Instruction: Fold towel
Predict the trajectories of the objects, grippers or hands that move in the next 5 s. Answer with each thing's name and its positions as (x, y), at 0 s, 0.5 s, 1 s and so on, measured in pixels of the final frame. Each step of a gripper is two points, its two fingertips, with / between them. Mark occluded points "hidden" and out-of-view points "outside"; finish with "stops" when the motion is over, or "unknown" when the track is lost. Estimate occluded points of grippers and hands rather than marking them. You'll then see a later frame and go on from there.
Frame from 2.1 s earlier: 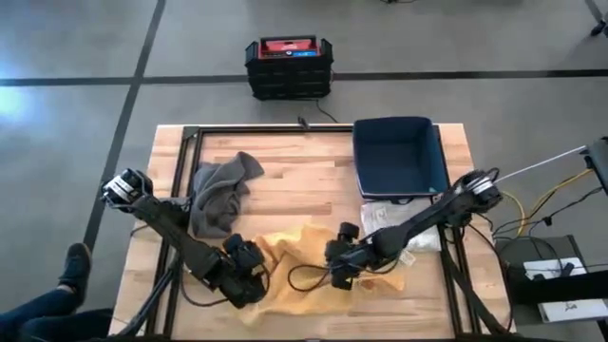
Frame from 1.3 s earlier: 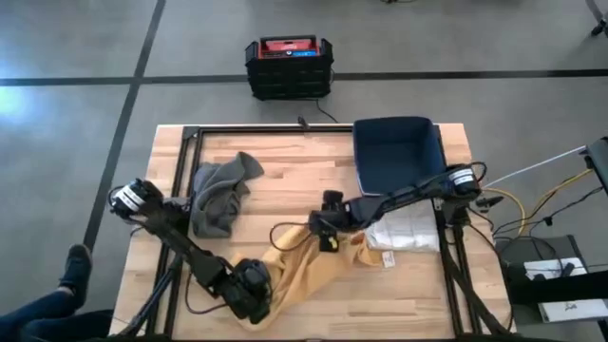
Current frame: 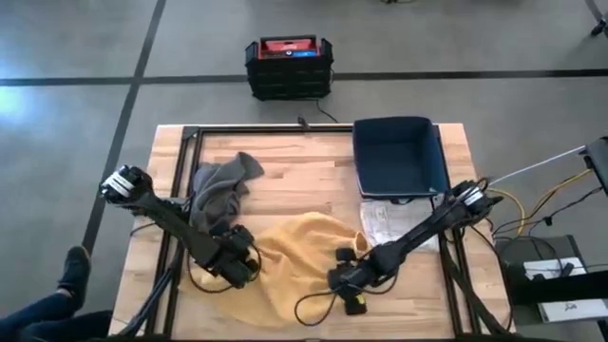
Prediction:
yellow towel: (279, 271) (281, 270) (285, 268) (282, 267) (279, 268) (278, 268) (283, 261) (287, 256) (286, 259) (282, 264) (281, 265)
left gripper: (251, 257)/(249, 254) (258, 261)/(256, 258) (264, 277)/(260, 272) (261, 273)/(254, 265) (242, 266)/(233, 257) (244, 266)/(238, 259) (244, 252)/(241, 249) (243, 246)/(240, 243) (241, 251)/(236, 246) (241, 260)/(232, 252) (237, 262)/(234, 258)
right gripper: (333, 283)/(333, 274) (320, 250)/(322, 241) (311, 231)/(312, 227) (308, 226)/(309, 221) (321, 269)/(322, 260) (323, 268)/(324, 263) stops

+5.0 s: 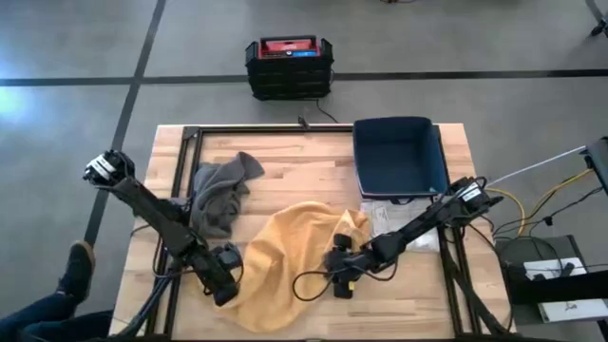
yellow towel: (281, 265) (287, 260) (288, 263) (289, 269) (290, 274) (289, 276) (289, 275) (286, 273) stops
left gripper: (237, 262)/(234, 258) (237, 254)/(234, 250) (239, 260)/(236, 256) (242, 268)/(239, 265) (248, 278)/(245, 273) (265, 290)/(260, 280) (267, 298)/(258, 287) (266, 295)/(260, 286) (248, 273)/(245, 269) (230, 264)/(225, 259) (234, 279)/(225, 272)
right gripper: (327, 266)/(328, 261) (330, 268)/(331, 263) (333, 277)/(334, 272) (337, 289)/(337, 284) (335, 293)/(335, 287) (318, 268)/(318, 258) (311, 244)/(312, 237) (313, 247)/(313, 241) (318, 280)/(318, 274) (322, 285)/(322, 279) (310, 288)/(310, 281)

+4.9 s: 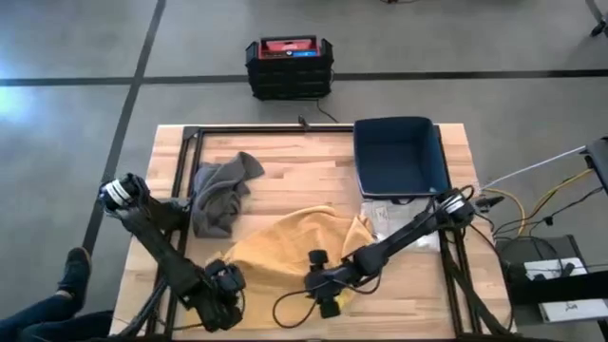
yellow towel: (285, 270) (285, 273) (287, 277) (286, 275) (283, 270) (279, 269) (278, 269) (279, 270) (277, 278) stops
left gripper: (237, 286)/(225, 276) (229, 270)/(223, 264) (232, 287)/(222, 278) (238, 300)/(227, 290) (247, 294)/(235, 285) (257, 245)/(249, 232) (265, 211)/(263, 201) (275, 220)/(274, 214) (282, 258)/(280, 255) (285, 262)/(279, 254) (281, 231)/(277, 222)
right gripper: (309, 288)/(309, 280) (317, 290)/(317, 284) (320, 277)/(320, 270) (310, 247)/(312, 240) (300, 234)/(300, 228) (316, 271)/(317, 262) (322, 279)/(324, 269) stops

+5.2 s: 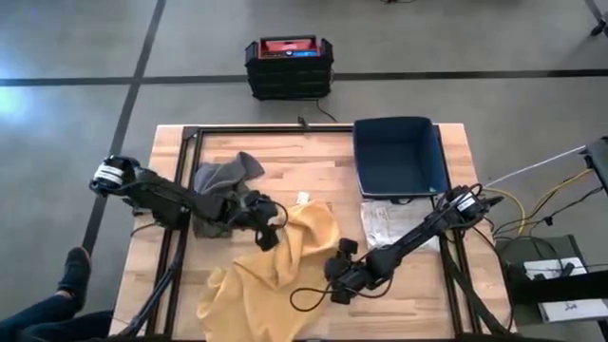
left gripper: (278, 219)/(276, 210) (292, 236)/(291, 229) (306, 253)/(305, 249) (315, 260)/(314, 256) (322, 264)/(321, 260) (317, 265)/(314, 257) (310, 265)/(305, 253) (313, 263)/(310, 256) (314, 260)/(312, 256) (293, 248)/(291, 244) (272, 232)/(270, 228)
right gripper: (326, 276)/(328, 266) (334, 277)/(336, 264) (342, 279)/(343, 263) (337, 276)/(338, 264) (329, 272)/(330, 266) (340, 273)/(341, 268) (351, 274)/(352, 270) (351, 274)/(352, 270) (351, 275)/(351, 271) (348, 270)/(349, 266) (334, 241)/(335, 237)

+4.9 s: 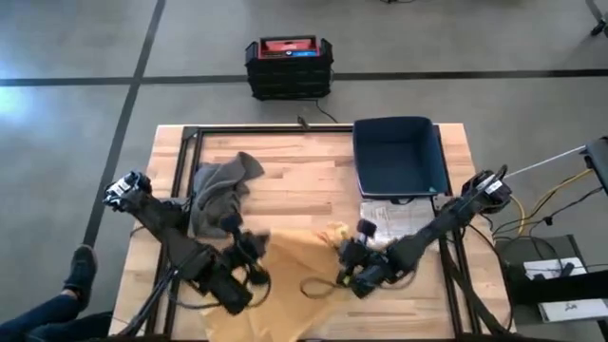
yellow towel: (277, 284) (281, 266) (284, 250) (284, 245) (287, 245) (294, 246) stops
left gripper: (270, 238)/(268, 235) (282, 207)/(281, 204) (285, 187)/(283, 181) (253, 215)/(249, 204) (236, 263)/(229, 256) (245, 277)/(241, 273) (252, 287)/(248, 283) (244, 298)/(240, 295) (222, 316)/(218, 312) (237, 307)/(229, 299) (227, 303)/(225, 299)
right gripper: (336, 250)/(337, 246) (326, 203)/(327, 200) (319, 169)/(320, 164) (323, 197)/(324, 186) (315, 272)/(315, 263) (319, 272)/(319, 266) (321, 268)/(321, 264) (322, 284)/(322, 279) (330, 279)/(330, 274) (322, 282)/(322, 277) (324, 282)/(324, 277)

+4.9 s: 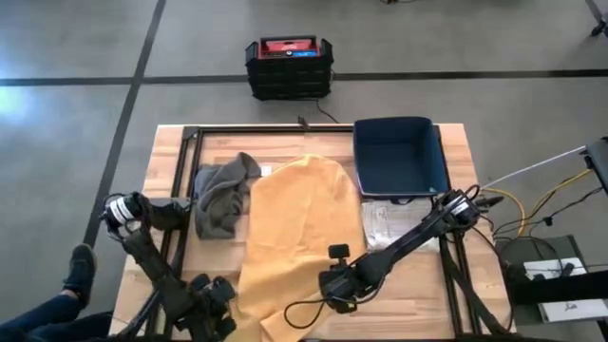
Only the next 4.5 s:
left gripper: (232, 300)/(229, 296) (210, 313)/(207, 309) (242, 308)/(234, 297) (282, 237)/(276, 226) (276, 172)/(275, 159) (280, 169)/(279, 161) (282, 172)/(281, 168) (276, 166)/(275, 162) (270, 150)/(269, 146) (271, 153)/(269, 143)
right gripper: (323, 282)/(323, 277) (331, 279)/(331, 275) (330, 276)/(330, 267) (318, 252)/(320, 241) (324, 259)/(327, 248) (323, 257)/(325, 246) stops

